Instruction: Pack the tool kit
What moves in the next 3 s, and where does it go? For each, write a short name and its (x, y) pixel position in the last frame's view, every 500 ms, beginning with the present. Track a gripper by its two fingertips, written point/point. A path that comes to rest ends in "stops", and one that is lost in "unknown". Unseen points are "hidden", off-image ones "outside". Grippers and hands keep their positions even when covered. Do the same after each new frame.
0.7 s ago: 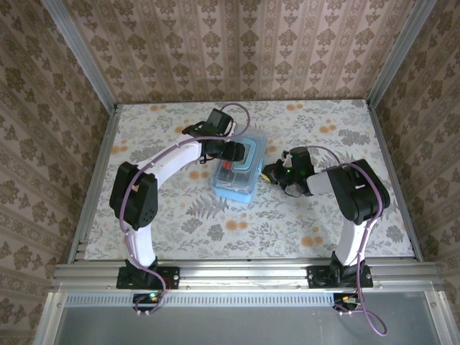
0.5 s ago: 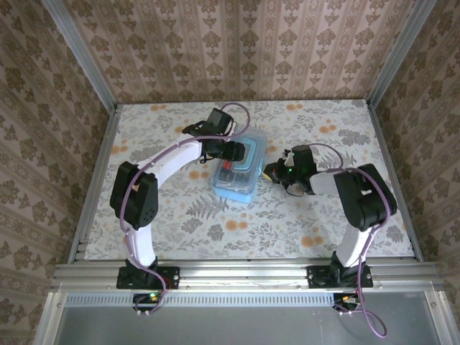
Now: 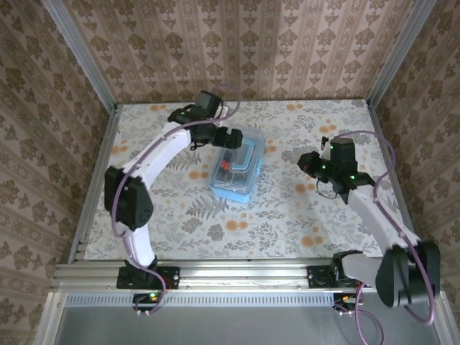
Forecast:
robot's left gripper: (213, 139)/(237, 143) (163, 164)/(192, 167) (138, 172)/(165, 172) (135, 158)/(161, 158) (136, 167)/(161, 166) stops
robot's right gripper: (298, 160)/(299, 161) (297, 161)/(322, 160) (305, 171)/(330, 168) (306, 165)/(330, 164) (306, 158)/(331, 158) stops

